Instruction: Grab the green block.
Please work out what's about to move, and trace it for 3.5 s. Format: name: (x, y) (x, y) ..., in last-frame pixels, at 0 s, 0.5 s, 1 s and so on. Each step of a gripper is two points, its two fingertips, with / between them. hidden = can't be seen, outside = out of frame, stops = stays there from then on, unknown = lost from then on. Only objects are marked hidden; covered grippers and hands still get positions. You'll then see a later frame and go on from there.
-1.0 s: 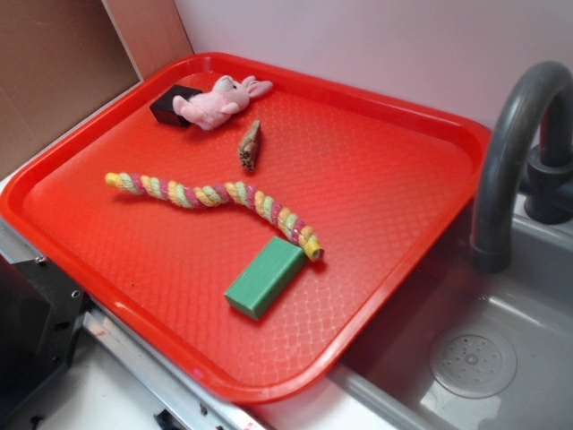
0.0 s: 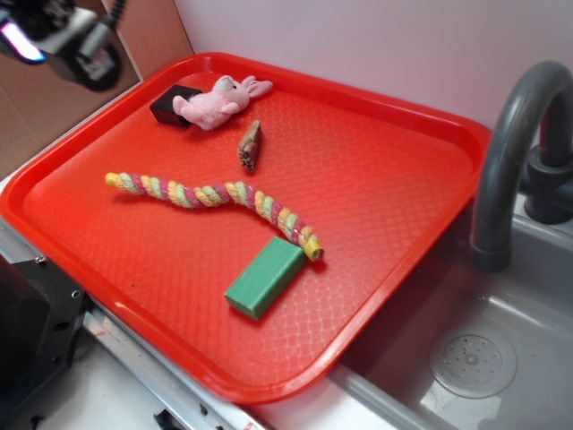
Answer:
green block: (266, 278) (266, 278) (266, 278) (266, 278) (266, 278) (273, 285) (248, 230) (160, 92)
robot's right gripper: (46, 60)/(98, 78) (154, 135)/(210, 155) (206, 196)/(269, 220) (224, 243)/(288, 270) (241, 272)/(303, 303) (261, 279)/(306, 302) (237, 219)/(278, 241) (135, 56)/(168, 63)

